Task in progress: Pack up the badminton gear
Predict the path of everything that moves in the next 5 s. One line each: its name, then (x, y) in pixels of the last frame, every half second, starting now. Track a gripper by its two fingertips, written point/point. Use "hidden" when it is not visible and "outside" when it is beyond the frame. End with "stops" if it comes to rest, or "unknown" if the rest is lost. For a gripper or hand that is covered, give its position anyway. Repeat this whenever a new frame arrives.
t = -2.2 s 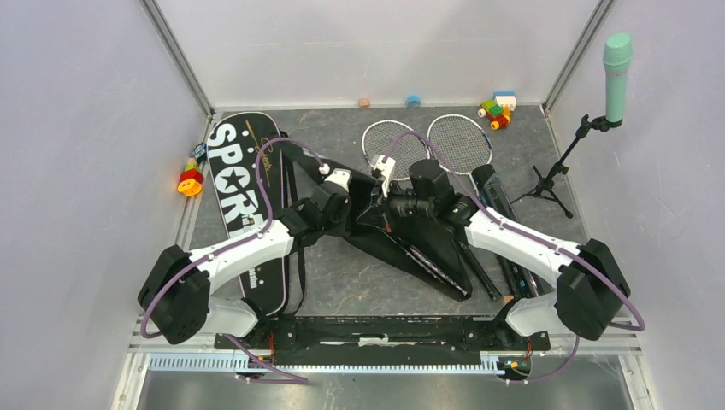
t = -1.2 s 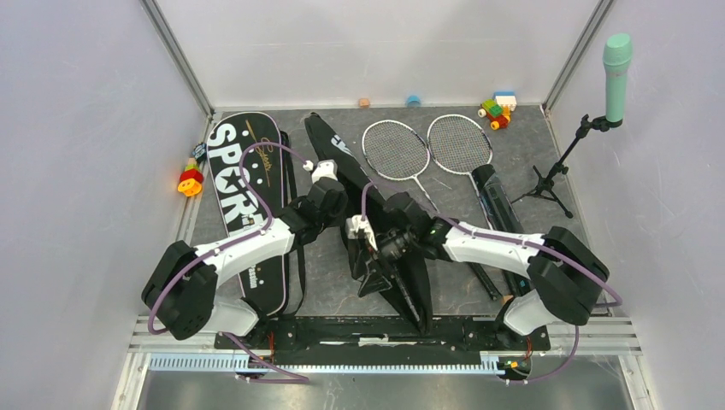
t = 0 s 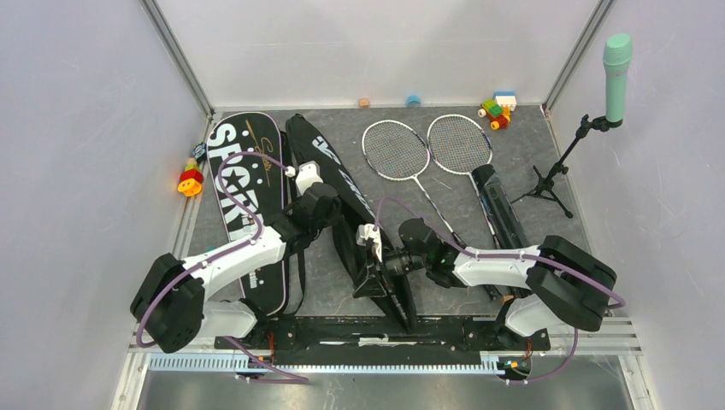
black Crossway racket bag: (347, 210) (359, 215) (360, 209) (352, 203) (342, 205) (334, 205) (334, 201) (334, 197) (337, 198) (353, 195) (372, 190)
robot's left gripper: (335, 206)/(335, 206) (333, 200)/(333, 200) (326, 196)/(326, 196) (326, 214)/(326, 214) (302, 210)/(302, 210) (317, 205)/(317, 205) (317, 206)/(317, 206) (317, 204)/(317, 204) (320, 208)/(320, 208) (320, 187)/(320, 187) (353, 170)/(353, 170)
robot's right gripper: (353, 296)/(352, 289) (362, 317)/(360, 316) (346, 247)/(346, 247) (410, 242)/(410, 242) (494, 189)/(494, 189) (376, 275)/(380, 259) (392, 267)/(402, 252) (383, 247)/(388, 241) (401, 223)/(407, 216) (412, 222)/(420, 216) (411, 253)/(418, 250)

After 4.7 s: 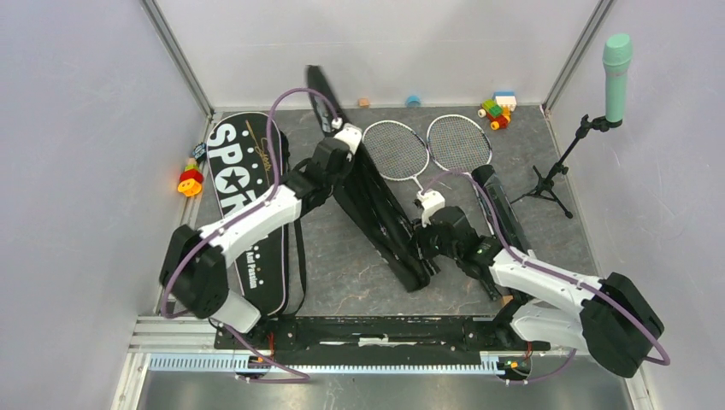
black Crossway racket bag: (368, 187) (375, 192) (378, 197) (373, 200) (366, 203) (363, 204) (356, 202) (356, 202) (357, 206) stops
robot's left gripper: (334, 169)/(334, 169) (362, 171)/(362, 171) (374, 177)/(374, 177) (375, 181)/(375, 181) (375, 189)/(375, 189) (367, 184)/(368, 184) (353, 216)/(381, 217) (358, 230)/(383, 235) (370, 235)/(370, 235) (365, 240)/(365, 240) (364, 242)/(364, 242)
robot's right gripper: (410, 243)/(417, 239) (407, 246)/(421, 239) (392, 259)/(401, 244) (383, 290)/(387, 272) (386, 307)/(387, 287) (386, 301)/(386, 300) (380, 284)/(380, 284) (379, 281)/(379, 281) (382, 292)/(387, 275) (388, 302)/(395, 274) (374, 305)/(378, 279)

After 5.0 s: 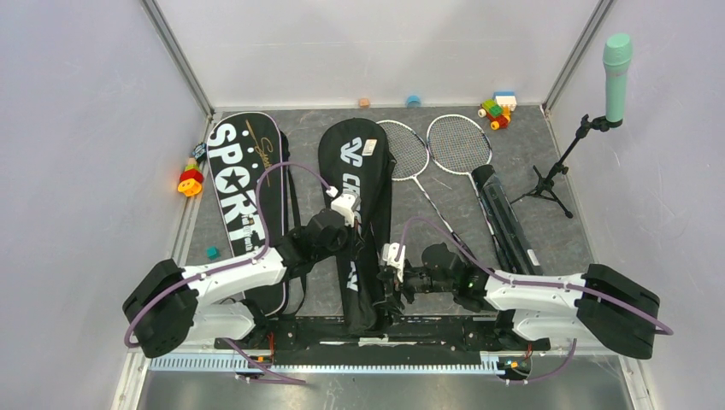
black Crossway racket bag: (358, 212) (358, 212) (352, 209) (342, 208) (338, 207) (340, 204) (341, 207) (341, 208) (332, 215) (326, 213) (325, 215)
black SPORT racket bag: (250, 202) (250, 202) (250, 202) (250, 202) (250, 202) (250, 202) (250, 202) (250, 202) (236, 204) stops
robot's left gripper: (364, 242)/(364, 242) (364, 242)/(364, 242) (356, 241)/(356, 241) (350, 240)/(350, 240) (343, 238)/(343, 238) (347, 237)/(347, 237) (352, 240)/(352, 240) stops
robot's right gripper: (373, 305)/(376, 279) (369, 310)/(372, 287) (368, 305)/(374, 283) (369, 300)/(370, 295) (388, 290)/(388, 290) (420, 280)/(422, 279) (400, 271)/(418, 253) (378, 270)/(390, 255) (379, 267)/(381, 265) (368, 267)/(372, 263) (365, 265)/(369, 262)

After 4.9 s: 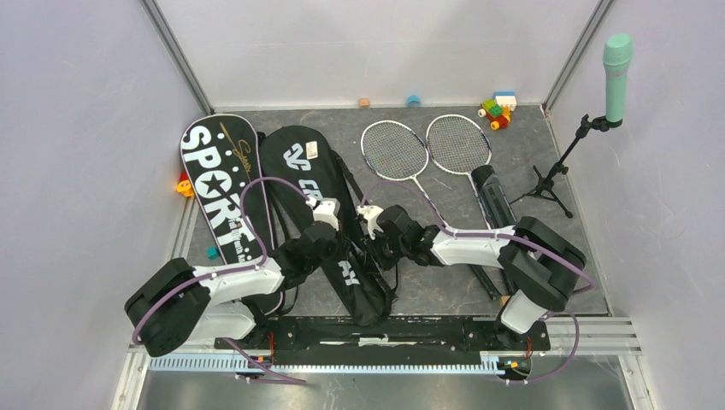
black Crossway racket bag: (324, 214) (333, 224) (331, 218) (343, 224) (343, 226) (343, 227) (343, 229) (370, 199) (369, 172) (351, 161) (387, 177)
white badminton racket: (478, 197) (478, 197) (478, 197) (478, 197) (478, 197) (478, 197) (478, 197) (478, 197) (478, 197) (485, 196) (508, 193)
black shuttlecock tube: (507, 230) (507, 230) (507, 230) (507, 230) (509, 231) (510, 231) (511, 232) (511, 232) (511, 232) (515, 232) (530, 233)
green microphone on tripod stand: (582, 134) (582, 134) (582, 134) (582, 134) (582, 134) (582, 134) (582, 134) (582, 134) (582, 134) (588, 133) (604, 133)
colourful toy block car: (497, 111) (497, 111) (497, 111) (497, 111) (497, 111) (497, 111) (497, 111) (497, 111) (497, 111) (507, 111) (536, 112)
robot's left gripper: (352, 243)/(352, 243) (364, 252)/(364, 252) (359, 251)/(359, 251) (363, 259)/(363, 259) (362, 261)/(362, 261) (361, 260)/(361, 260) (355, 261)/(361, 263) (314, 149)/(351, 171) (299, 146)/(318, 185) (304, 149)/(318, 190) (329, 169)/(330, 206)
robot's right gripper: (365, 265)/(369, 262) (376, 278)/(379, 274) (367, 270)/(371, 266) (351, 278)/(359, 263) (383, 225)/(408, 208) (361, 216)/(378, 199) (356, 197)/(356, 197) (363, 116)/(363, 116) (370, 139)/(370, 139) (331, 120)/(331, 120) (369, 158)/(369, 158)

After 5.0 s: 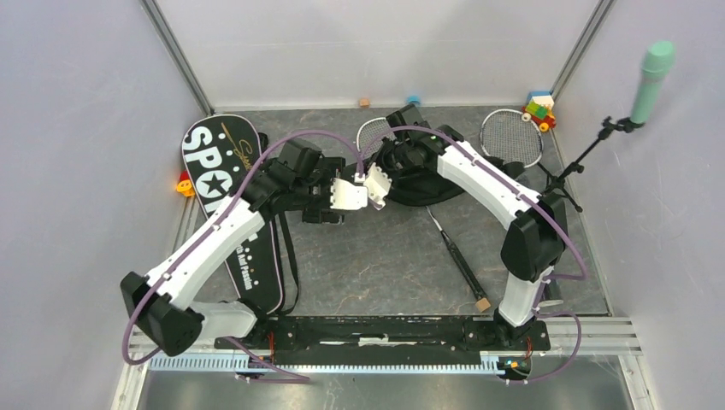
black Crossway racket bag: (391, 179) (396, 177) (399, 179) (413, 178) (414, 179) (415, 179) (412, 179) (408, 179) (402, 180) (376, 176) (372, 172)
green microphone on tripod stand: (606, 133) (622, 137) stops
robot's left gripper: (328, 172)/(328, 208) (315, 186)/(316, 220) (315, 199)/(315, 200) (313, 201)/(313, 202) (313, 202)/(313, 203) (313, 202)/(313, 204) (314, 203)/(314, 204) (310, 200)/(310, 201) (296, 200)/(297, 201) (287, 194)/(287, 195) (277, 198)/(277, 199)
robot's right gripper: (372, 160)/(372, 160) (379, 156)/(379, 156) (382, 166)/(382, 135) (384, 200)/(400, 182) (363, 189)/(371, 176) (358, 198)/(365, 185) (351, 199)/(358, 188) (352, 190)/(352, 190) (425, 176)/(425, 176) (469, 150)/(469, 150) (509, 164)/(509, 164)

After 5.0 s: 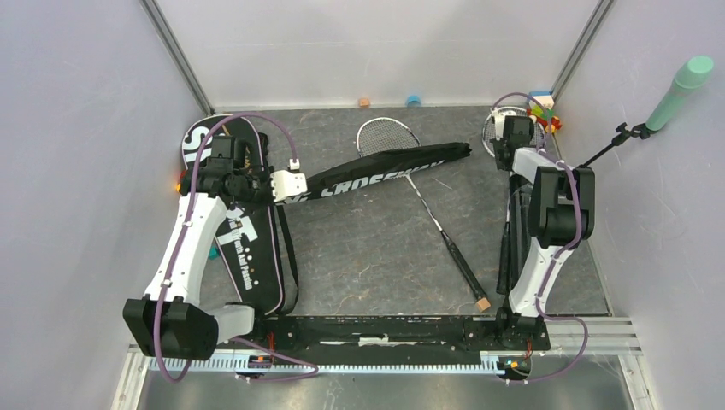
black Crossway racket bag: (372, 172) (358, 181) (368, 177) (387, 152) (384, 171) (322, 205) (311, 215) (301, 208) (324, 197) (364, 186) (372, 177)
robot's left gripper: (277, 198)/(277, 199) (278, 201)/(278, 202) (279, 199)/(279, 200) (292, 197)/(292, 198) (289, 213)/(289, 214) (317, 186)/(317, 222) (347, 183)/(346, 216) (343, 186)/(344, 208) (343, 194)/(343, 194) (341, 179)/(341, 210) (332, 171)/(333, 204)
robot's right gripper: (508, 163)/(508, 163) (426, 171)/(435, 145) (419, 142)/(419, 142) (400, 99)/(400, 99) (382, 125)/(382, 125) (366, 144)/(366, 144) (359, 167)/(359, 167) (365, 172)/(365, 172) (383, 175)/(383, 175) (392, 166)/(392, 166) (389, 163)/(389, 163)

